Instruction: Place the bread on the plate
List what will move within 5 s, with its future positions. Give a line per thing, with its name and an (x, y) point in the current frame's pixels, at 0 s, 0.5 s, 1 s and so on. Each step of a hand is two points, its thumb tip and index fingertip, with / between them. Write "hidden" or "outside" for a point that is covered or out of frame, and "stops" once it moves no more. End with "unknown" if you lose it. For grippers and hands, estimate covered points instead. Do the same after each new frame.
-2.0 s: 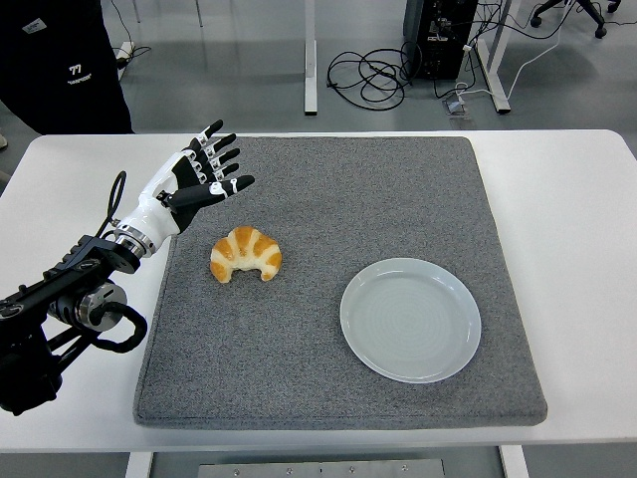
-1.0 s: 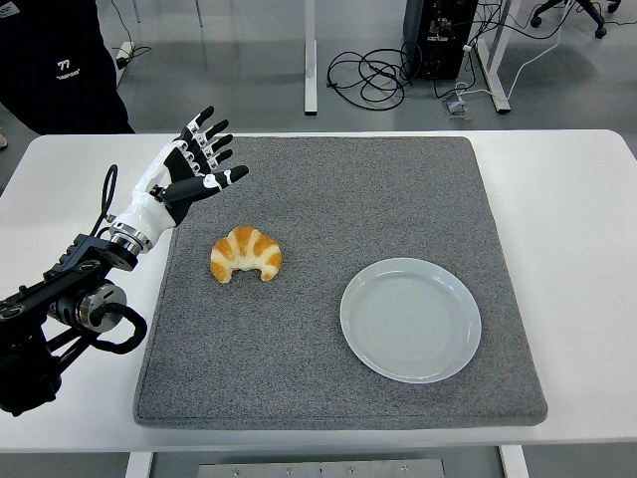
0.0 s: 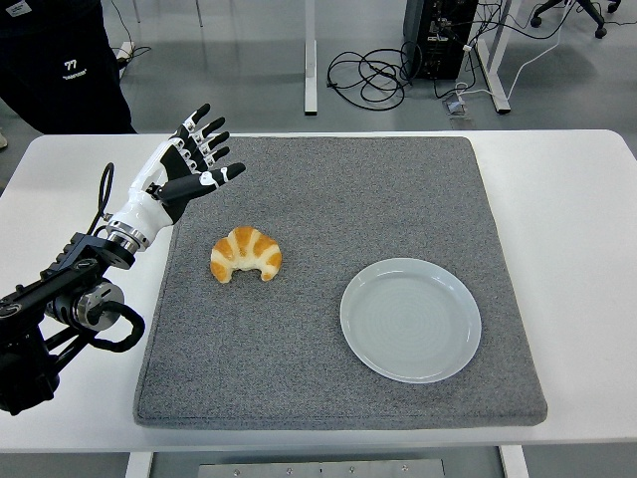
croissant bread: (246, 253) (246, 253) (246, 253) (246, 253) (246, 253) (246, 253) (246, 253) (246, 253) (248, 256) (248, 252) (253, 223)
black and white robot hand: (245, 166)/(209, 105) (248, 167)/(214, 103) (248, 175)/(226, 101) (249, 192)/(253, 108) (244, 232)/(271, 150) (242, 267)/(273, 188) (248, 281)/(276, 204) (247, 274)/(271, 205) (254, 274)/(274, 231) (255, 267)/(272, 234) (260, 240)/(277, 206)

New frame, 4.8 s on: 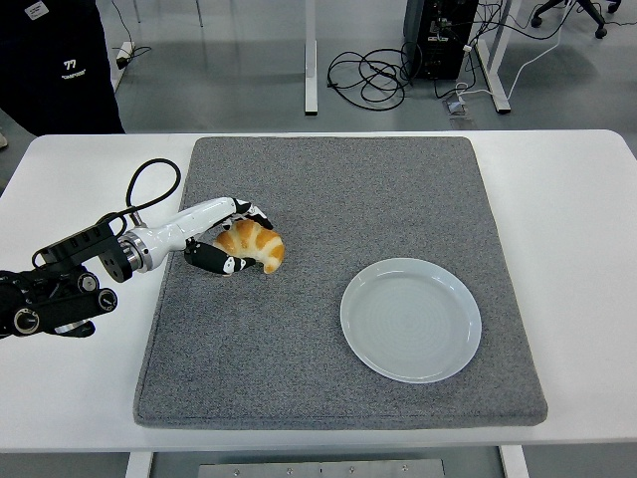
croissant bread: (249, 246) (260, 193) (349, 176) (438, 231) (434, 281) (418, 300) (410, 308) (410, 313) (412, 309) (412, 304) (411, 302)
black and white robot hand: (256, 262)/(273, 228) (266, 211)/(285, 177) (352, 194)/(381, 160) (439, 249)/(474, 218) (435, 298)/(469, 271) (419, 316)/(451, 290) (413, 324)/(442, 297) (413, 329)/(445, 298) (413, 328)/(448, 284) (411, 324)/(449, 264) (412, 317)/(445, 245)

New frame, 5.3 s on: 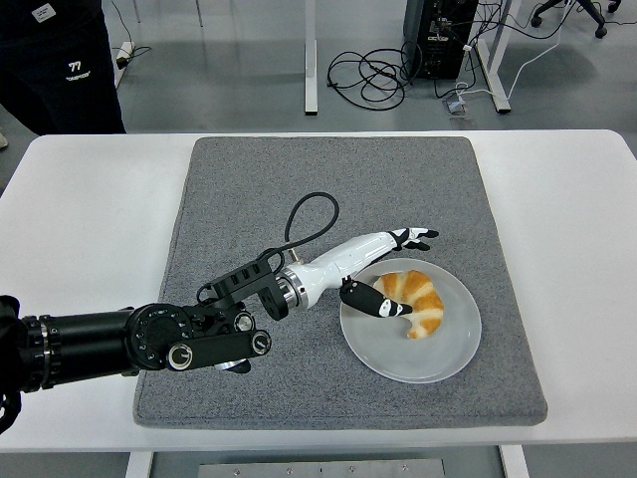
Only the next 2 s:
black and white robot hand: (412, 310)/(439, 234) (405, 256)/(404, 162) (352, 210)/(331, 130) (294, 170)/(266, 111) (274, 162)/(250, 112)

